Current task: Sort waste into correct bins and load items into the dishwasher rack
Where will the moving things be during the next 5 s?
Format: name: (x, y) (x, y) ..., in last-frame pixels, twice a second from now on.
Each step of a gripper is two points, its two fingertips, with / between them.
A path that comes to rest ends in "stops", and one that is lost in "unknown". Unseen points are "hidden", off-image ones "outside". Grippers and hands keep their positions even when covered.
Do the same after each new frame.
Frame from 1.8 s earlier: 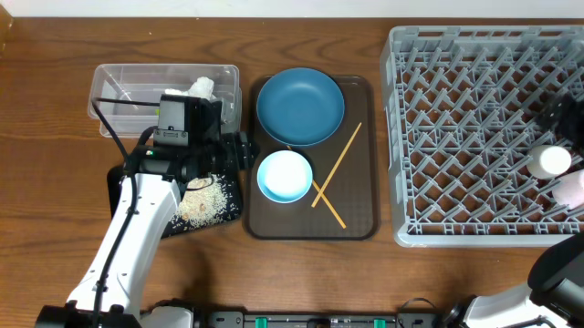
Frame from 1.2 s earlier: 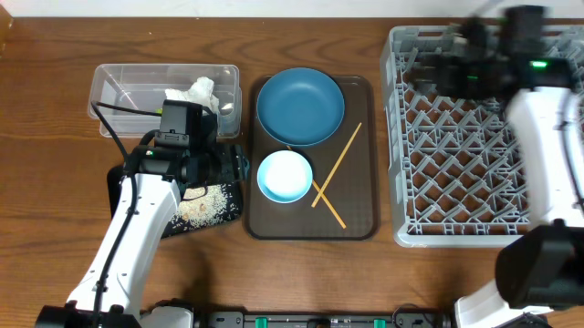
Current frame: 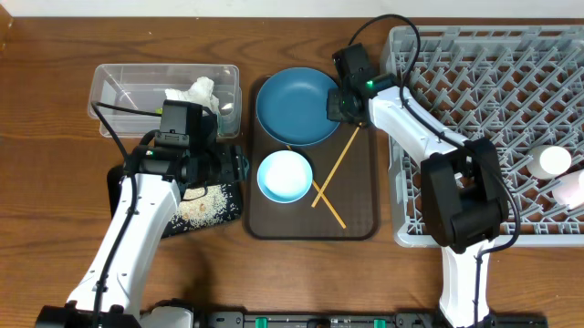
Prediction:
dark blue plate: (299, 106) (301, 107) (300, 113) (380, 32) (515, 32) (573, 59) hidden hidden hidden hidden hidden
robot's left gripper: (217, 171)/(246, 165) (216, 171)/(246, 165) (216, 171)/(246, 165) (217, 171)/(246, 165) (216, 171)/(246, 165) (216, 172)/(246, 166) (216, 172)/(246, 166) (216, 172)/(246, 166) (216, 172)/(246, 166) (216, 172)/(246, 166) (193, 191)/(224, 180)
robot's right gripper: (340, 109)/(344, 110) (342, 114)/(344, 114) (344, 114)/(344, 114) (445, 17)/(445, 17) outside outside outside outside outside (545, 44)/outside (365, 102)/(393, 94)

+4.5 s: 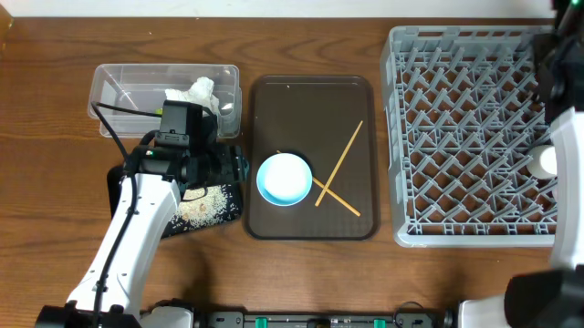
light blue bowl: (284, 179) (285, 179) (286, 179) (287, 179) (376, 91) (453, 48) (493, 57) (532, 66) (524, 74) (511, 77) hidden
robot's left gripper: (216, 172)/(246, 166) (193, 191)/(224, 180) (190, 192)/(221, 179) stops
robot's right gripper: (545, 44)/outside (365, 102)/(393, 94) (304, 167)/(321, 159) (310, 170)/(310, 170) (388, 82)/(388, 82) (526, 29)/(526, 29) (577, 38)/(577, 38) (561, 55)/(561, 55) (537, 77)/(537, 77) (501, 104)/(504, 103) (420, 86)/(435, 86)

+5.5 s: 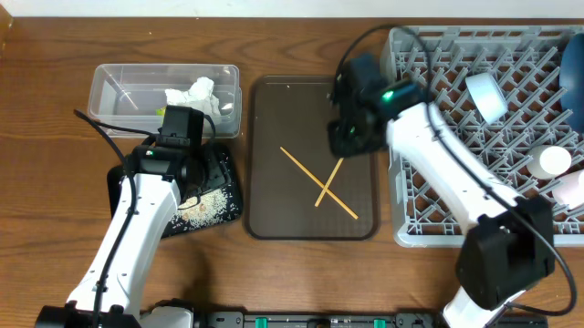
wooden chopstick: (339, 164) (339, 164) (339, 164) (360, 139) (394, 120) (411, 139) (408, 157) (406, 169) stops
wooden chopstick: (318, 183) (318, 183) (318, 183) (318, 183) (318, 183) (318, 183) (318, 183) (318, 183) (318, 184) (323, 179) (351, 133)
robot's right gripper: (332, 153)/(346, 150) (330, 172)/(345, 173) (333, 171)/(344, 173) (340, 168)/(340, 168) (401, 131)/(401, 131) (410, 158)/(410, 158) (406, 153)/(420, 154) (341, 141)/(362, 134) (314, 189)/(327, 178) (328, 190)/(328, 190) (361, 136)/(361, 136)

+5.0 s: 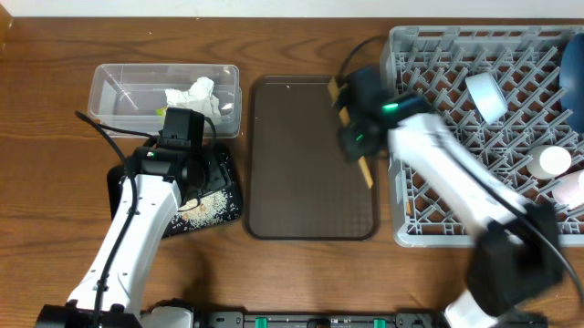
wooden chopstick: (351, 133) (422, 119) hidden (407, 166) stops
robot's left gripper: (190, 191)/(221, 178) (190, 191)/(221, 178) (190, 191)/(221, 178) (189, 182)/(222, 175) (188, 202)/(221, 196) (169, 200)/(213, 195) stops
robot's right gripper: (361, 136)/(361, 136) (422, 134)/(422, 134) (408, 150)/(416, 151) (419, 133)/(453, 137) (417, 154)/(461, 161) (439, 168)/(491, 170) (441, 192)/(495, 194) (443, 203)/(498, 205) (432, 191)/(487, 187) (423, 188)/(473, 184) (423, 188)/(473, 184)

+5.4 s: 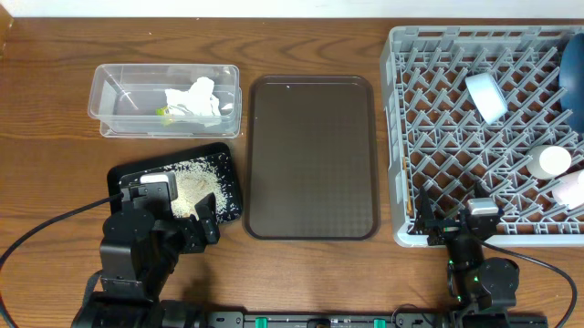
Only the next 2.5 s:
robot's left gripper: (166, 201)/(212, 197) (162, 203)/(208, 198) (172, 187)/(213, 185) stops

